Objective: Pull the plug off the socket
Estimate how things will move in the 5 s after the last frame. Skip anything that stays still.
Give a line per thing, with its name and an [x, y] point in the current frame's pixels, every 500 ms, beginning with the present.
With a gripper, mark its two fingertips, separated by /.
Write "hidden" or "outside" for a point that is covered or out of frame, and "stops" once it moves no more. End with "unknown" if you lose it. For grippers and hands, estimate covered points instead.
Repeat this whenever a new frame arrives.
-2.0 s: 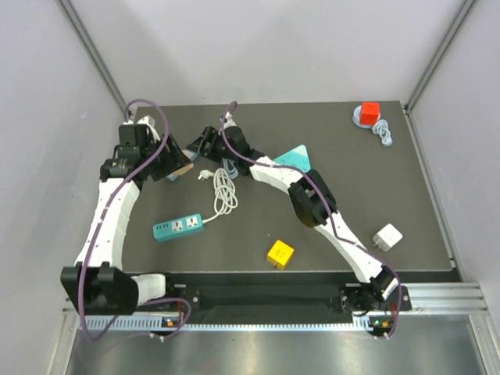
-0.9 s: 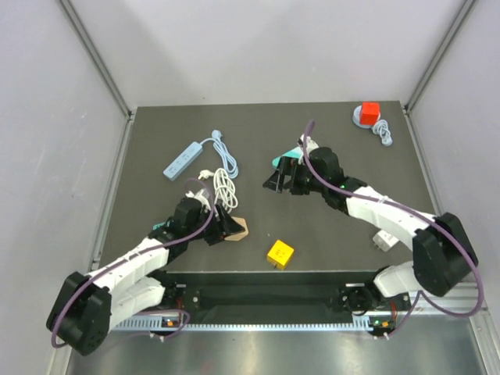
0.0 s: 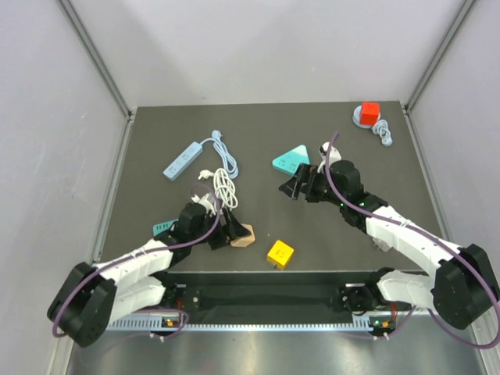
beige cube plug: [243, 235] [238, 235] [229, 237] stops
robot's left gripper: [234, 240]/[250, 233] [218, 223]/[240, 219] [233, 185]/[255, 184] [289, 121]/[307, 123] [298, 126]/[314, 130] [298, 128]/[314, 132] [300, 131]/[314, 135] [303, 133]/[317, 137] [304, 133]/[317, 137] [308, 135]/[321, 141] [310, 136]/[322, 143]
robot's right gripper: [281, 186]/[300, 188] [284, 187]/[304, 189] [300, 169]/[323, 173] [366, 126]/[387, 140] [383, 114]/[405, 124] [377, 138]/[396, 144] [375, 128]/[390, 133] [377, 131]/[377, 131] [369, 142]/[369, 142] [366, 141]/[377, 146] [370, 134]/[389, 143]

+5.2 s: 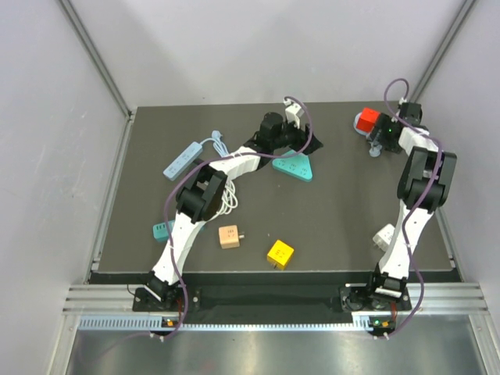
red cube plug: [368, 120] [359, 131] [348, 146] [351, 154] [352, 155] [351, 153] [350, 153] [350, 154] [353, 154] [352, 150] [345, 151]
round light blue socket with cord: [369, 130] [360, 142] [349, 158] [353, 166] [354, 166] [355, 165] [354, 164] [354, 163] [355, 165] [355, 163] [348, 164]
robot's left gripper: [310, 137]/[322, 144] [310, 137]/[323, 144] [313, 137]/[328, 147] [328, 154]/[343, 169] [347, 148]/[364, 163] [347, 144]/[364, 155] [346, 145]/[364, 157] [339, 147]/[358, 160] [339, 148]/[358, 163] [342, 148]/[356, 157] [340, 149]/[353, 158]
robot's right gripper: [368, 141]/[385, 149] [371, 141]/[371, 141] [350, 171]/[351, 171] [361, 169]/[381, 178] [371, 161]/[387, 172] [376, 157]/[390, 170] [374, 160]/[388, 173] [372, 159]/[385, 172] [368, 160]/[380, 173] [367, 160]/[380, 172] [366, 154]/[379, 168]

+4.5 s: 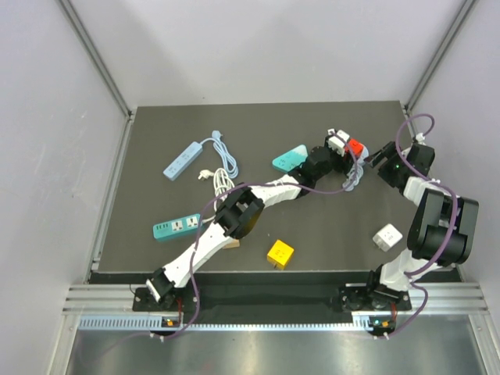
red cube plug: [352, 149] [345, 151] [333, 147] [332, 147] [334, 150] [331, 135] [339, 154] [340, 202] [315, 228] [309, 234] [309, 234]
round light blue socket with cord: [355, 162] [348, 164] [338, 160] [337, 161] [339, 164] [339, 165] [341, 166] stops
robot's left gripper: [343, 148]/[356, 156] [339, 149]/[352, 158] [323, 145]/[336, 153] [326, 147]/[338, 153] [328, 146]/[340, 151] [322, 137]/[333, 141] [328, 136]/[339, 145] [333, 202]/[347, 213] [307, 223]/[323, 232] [303, 230]/[320, 238] [298, 225]/[322, 237]
robot's right gripper: [367, 160]/[379, 172] [366, 154]/[378, 169] [356, 149]/[365, 164] [347, 146]/[354, 159] [347, 151]/[348, 155] [347, 153]/[349, 158] [351, 151]/[354, 157] [348, 144]/[363, 159] [351, 137]/[375, 148] [337, 168]/[363, 175] [333, 178]/[359, 183]

